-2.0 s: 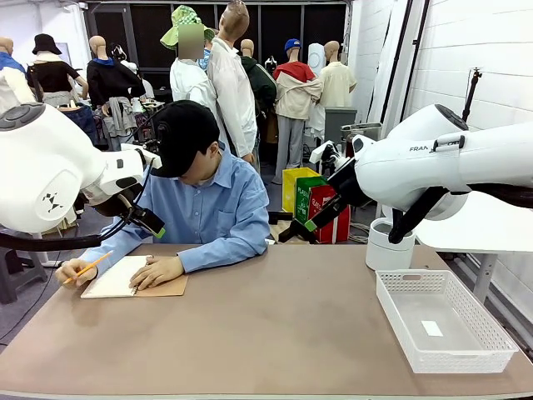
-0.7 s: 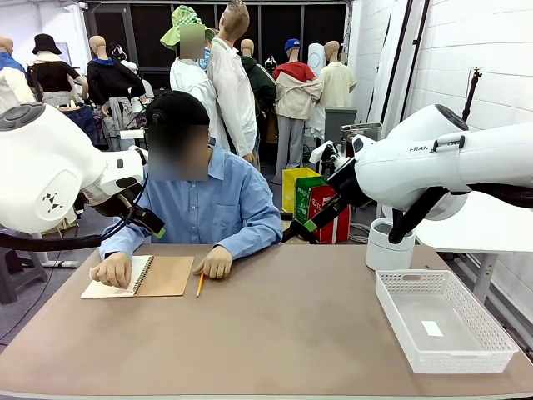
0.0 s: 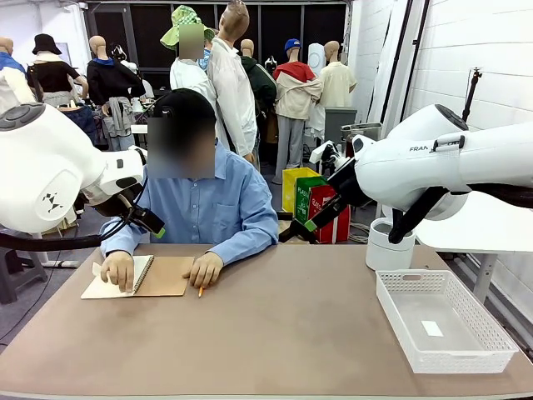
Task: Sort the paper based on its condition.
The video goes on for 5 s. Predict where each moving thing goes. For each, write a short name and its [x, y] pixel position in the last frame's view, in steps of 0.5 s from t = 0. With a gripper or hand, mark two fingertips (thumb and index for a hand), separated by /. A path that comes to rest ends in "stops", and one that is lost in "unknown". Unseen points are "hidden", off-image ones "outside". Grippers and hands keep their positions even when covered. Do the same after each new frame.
white notebook sheet: [115, 276] [114, 276] [115, 274] [117, 271] [140, 253] [165, 232] [177, 223] [173, 228] [169, 234] [167, 233] [173, 223]
hand on the left: [131, 283]/[129, 291] [134, 281]/[130, 290] [137, 279]/[132, 288] [141, 277]/[134, 286] [169, 254]/[162, 261] [193, 223]/[188, 231] [189, 204]/[187, 211] [175, 218]/[171, 224] [161, 232]/[154, 238] [156, 237]/[149, 243] [161, 233]/[163, 239]
hand on the right: [183, 276]/[192, 284] [181, 274]/[185, 283] [173, 274]/[169, 285] [154, 277]/[141, 293] [148, 277]/[136, 294] [149, 277]/[137, 294] [151, 275]/[140, 290] [163, 260]/[159, 271] [175, 246]/[177, 253] [180, 240]/[185, 245] [201, 222]/[196, 235]

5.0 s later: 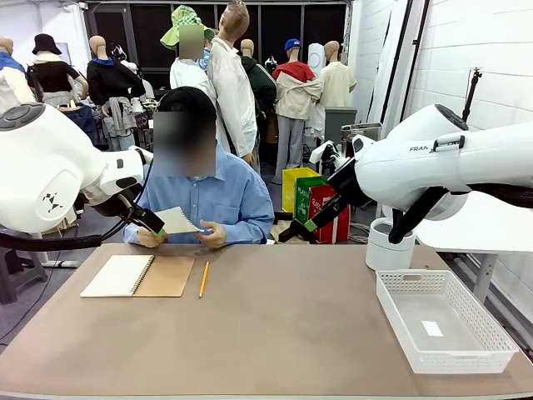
white notebook sheet: [173, 223] [192, 220] [237, 240] [259, 248] [263, 250] [264, 249] [267, 249] [268, 249] stops
hand on the left: [161, 233]/[163, 239] [169, 229]/[176, 241] [185, 237]/[186, 244] [191, 239]/[190, 245] stops
hand on the right: [201, 222]/[196, 235] [215, 229]/[206, 237] [244, 238]/[239, 246] [258, 246]/[254, 254] [260, 248]/[257, 256] [262, 248]/[258, 256] [263, 246]/[259, 255] [264, 246]/[260, 255] stops
robot's right gripper: [325, 210]/[308, 226] [325, 210]/[308, 226] [325, 210]/[308, 226] [325, 210]/[308, 226] [325, 210]/[307, 226] [331, 218]/[307, 221] [330, 227]/[305, 222] [331, 226]/[306, 221] [325, 243]/[306, 220] [312, 256]/[298, 228] [300, 261]/[290, 231]

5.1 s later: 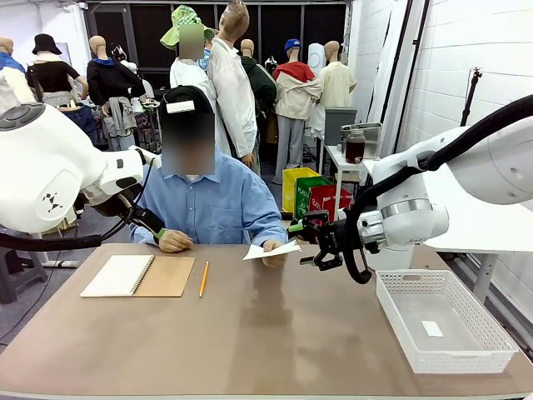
white notebook sheet: [272, 250] [275, 251] [277, 250] [278, 251] [294, 236] [338, 251] [373, 267] [385, 273] [401, 272] [418, 289] [423, 303]
orange pencil: [204, 279] [204, 279] [204, 279] [204, 279] [204, 279] [204, 279] [199, 270] [182, 251] [142, 246] [81, 269] [93, 270]
hand on the left: [192, 239]/[191, 245] [192, 239]/[191, 245] [192, 239]/[191, 245] [192, 239]/[191, 245] [192, 239]/[191, 245] [192, 239]/[191, 245] [189, 239]/[187, 248] [178, 243]/[172, 252] [146, 252]/[138, 258] [97, 282]/[89, 286] [107, 283]/[102, 288]
hand on the right: [267, 248]/[262, 258] [268, 248]/[264, 258] [269, 248]/[264, 258] [269, 247]/[264, 259] [239, 253]/[243, 269] [204, 263]/[197, 268] [198, 259]/[198, 267] [184, 244]/[183, 251] [167, 235]/[167, 245] [147, 255]/[142, 262] [150, 256]/[144, 264]
robot's right gripper: [299, 262]/[289, 231] [291, 263]/[284, 240] [288, 255]/[285, 246] [289, 249]/[289, 248] [293, 231]/[293, 230] [341, 237]/[340, 237] [385, 261]/[385, 261] [384, 261]/[384, 261] [407, 263]/[407, 263] [427, 282]/[427, 282] [432, 293]/[432, 293]

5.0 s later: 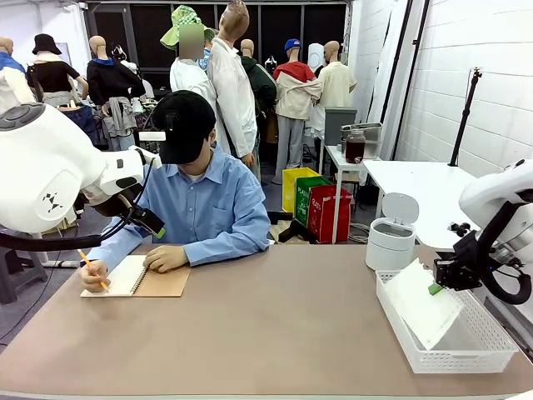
white notebook sheet: [423, 303] [422, 305] [420, 307] [424, 311] [442, 320] [454, 324] [457, 314] [448, 299] [430, 302] [421, 313] [425, 316]
hand on the right: [150, 256]/[144, 264] [152, 250]/[151, 258] [154, 244]/[158, 252] [160, 247]/[156, 257] [163, 248]/[158, 257] [163, 249]/[158, 257] [161, 251]/[156, 260] stops
robot's right gripper: [432, 293]/[432, 293] [430, 298]/[430, 298] [427, 302]/[427, 302] [436, 310]/[429, 307] [462, 321]/[434, 309] [476, 323]/[434, 309] [474, 308]/[433, 295] [450, 284]/[414, 267] [438, 297]/[406, 276] [438, 320]/[404, 302] [455, 315]/[417, 303]

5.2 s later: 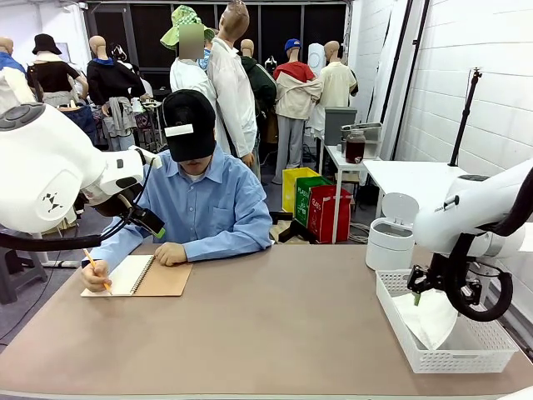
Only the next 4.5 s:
white notebook sheet: [427, 317] [430, 308] [441, 291] [449, 272] [447, 284] [443, 303] [439, 322] stops
hand on the right: [157, 252]/[157, 260] [157, 252]/[157, 260] [157, 252]/[157, 260] [157, 252]/[157, 260] [157, 252]/[157, 260] [157, 252]/[157, 260] [157, 252]/[157, 260] [159, 244]/[157, 253] [163, 242]/[159, 250] [167, 239]/[161, 247]
robot's right gripper: [456, 315]/[417, 304] [459, 305]/[420, 297] [460, 281]/[420, 274] [460, 258]/[419, 252] [455, 271]/[414, 263] [439, 288]/[401, 276] [430, 282]/[396, 268] [436, 274]/[401, 261] stops

